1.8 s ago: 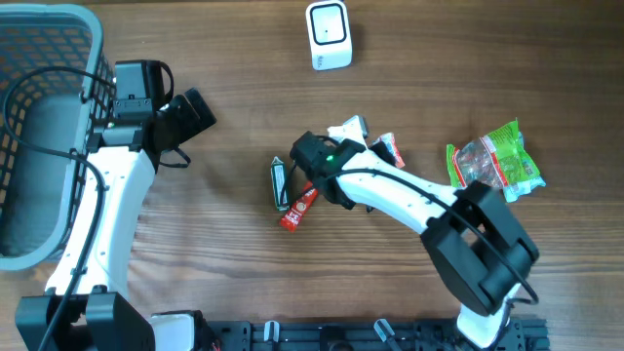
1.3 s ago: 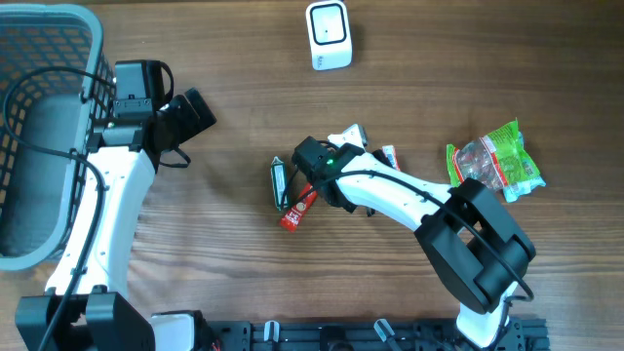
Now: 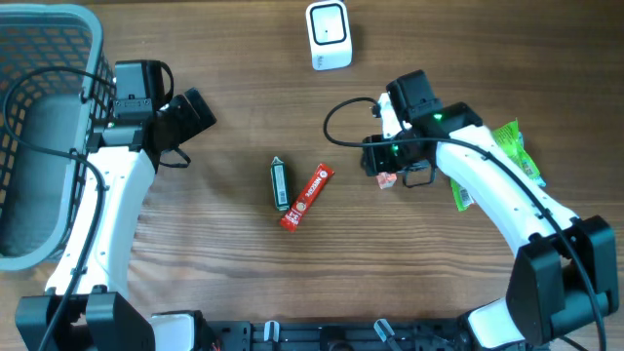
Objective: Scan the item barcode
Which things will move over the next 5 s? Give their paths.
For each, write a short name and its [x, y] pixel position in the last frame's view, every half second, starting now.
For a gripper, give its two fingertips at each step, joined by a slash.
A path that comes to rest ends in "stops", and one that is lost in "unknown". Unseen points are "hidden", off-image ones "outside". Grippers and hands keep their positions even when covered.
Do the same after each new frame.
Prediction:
red Nescafe stick sachet: [306, 197] [306, 197] [306, 197] [306, 197] [330, 187] [345, 182] [348, 182] [347, 182] [348, 183] [332, 167] [318, 145]
right gripper: [366, 174]/[365, 142] [289, 187]/[290, 155] [304, 203]/[312, 180] [305, 207]/[308, 190] [325, 196]/[334, 188] [339, 193]/[352, 191] [345, 203]/[360, 200] [342, 203]/[358, 200] [348, 204]/[362, 200] [336, 190]/[342, 186] [324, 168]/[325, 165]

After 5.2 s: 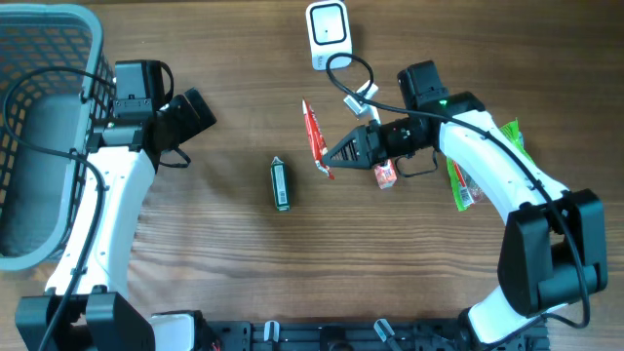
red Nescafe stick sachet: [317, 138] [339, 123] [316, 159] [336, 163] [346, 165] [348, 166] [349, 165] [347, 166] stops
small pink and white packet: [383, 168] hidden [383, 168] [383, 168] [383, 168] [383, 168] [381, 168] [373, 169] [366, 170] [365, 170] [369, 162]
right gripper: [323, 162]/[324, 158] [341, 153]/[345, 151] [335, 175]/[331, 169] [352, 177]/[344, 167] [362, 179]/[355, 162] [367, 181]/[365, 155] [353, 181]/[359, 154] [350, 182]/[359, 159] [358, 178]/[357, 161] [373, 175]/[370, 165] [373, 168]/[373, 162]

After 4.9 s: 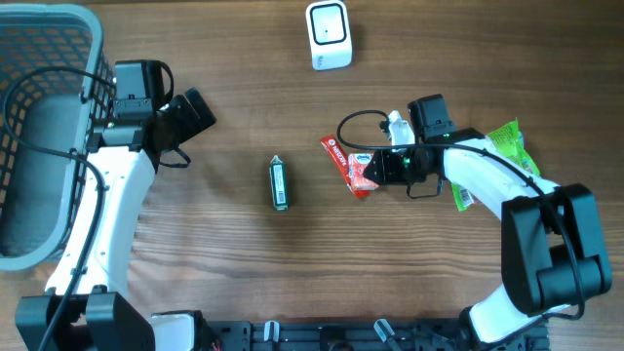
small pink and white packet: [363, 172] [395, 124] [431, 65] hidden [327, 30] hidden hidden [425, 161] [425, 161] [425, 161] hidden
right gripper: [367, 176]/[367, 171] [399, 136]/[399, 130] [430, 87]/[430, 79] [355, 47]/[359, 43] [325, 30]/[332, 28] [366, 96]/[371, 84] [408, 162]/[410, 140] [355, 187]/[365, 168] [345, 192]/[360, 181] [335, 212]/[350, 201] [332, 195]/[340, 180]

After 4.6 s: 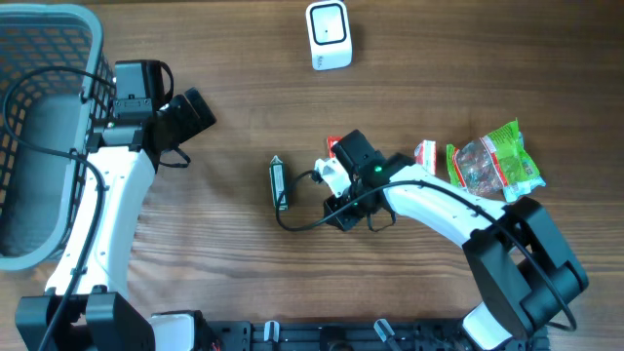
red Nescafe stick sachet: [338, 171] [337, 171] [335, 172] [340, 177] [345, 182] [342, 182] [337, 181] [352, 177] [382, 175] [370, 125] [360, 88]
right gripper: [332, 216]/[347, 206] [331, 189]/[338, 174] [331, 162]/[330, 142] [347, 173]/[348, 158] [363, 184]/[366, 174] [357, 194]/[359, 187] [345, 204]/[347, 198] [342, 207]/[343, 202] [353, 208]/[354, 203] [364, 158]/[365, 153] [370, 117]/[371, 112]

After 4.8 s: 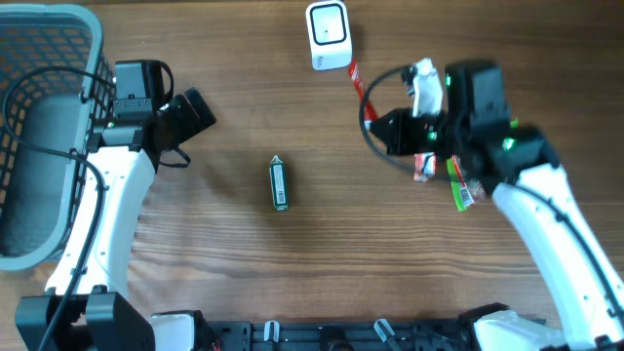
red Nescafe stick sachet: [363, 96] [356, 76] [349, 57] [342, 37] [361, 72] [381, 107] [397, 145] [400, 184] stops
right gripper: [371, 129]/[371, 124] [370, 99]/[371, 94] [369, 69]/[371, 64] [368, 39]/[371, 34] [382, 84]/[386, 78] [397, 128]/[401, 123] [406, 168]/[412, 162] [374, 191]/[384, 179] [281, 207]/[285, 182] [268, 203]/[289, 199] [275, 205]/[290, 198]

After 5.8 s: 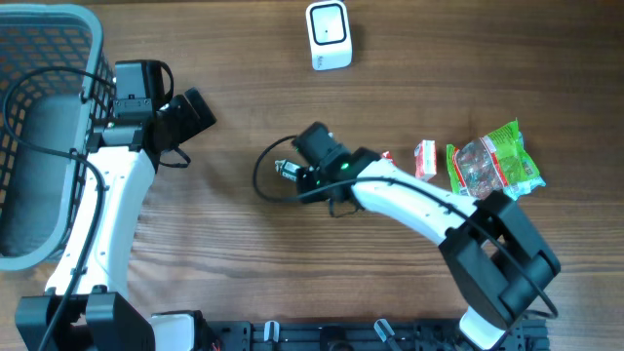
slim dark green box: [299, 175] [302, 167] [300, 164] [300, 156] [300, 155] [300, 156] [299, 158] [300, 159] [302, 158] [303, 158] [305, 154]
right gripper: [302, 190]/[306, 172] [314, 188]/[319, 163] [297, 173]/[300, 149] [300, 164]/[302, 139] [318, 164]/[322, 140] [308, 163]/[312, 140] [301, 163]/[306, 141] [305, 165]/[311, 144] [303, 171]/[307, 147] [292, 179]/[293, 151] [297, 189]/[289, 159]

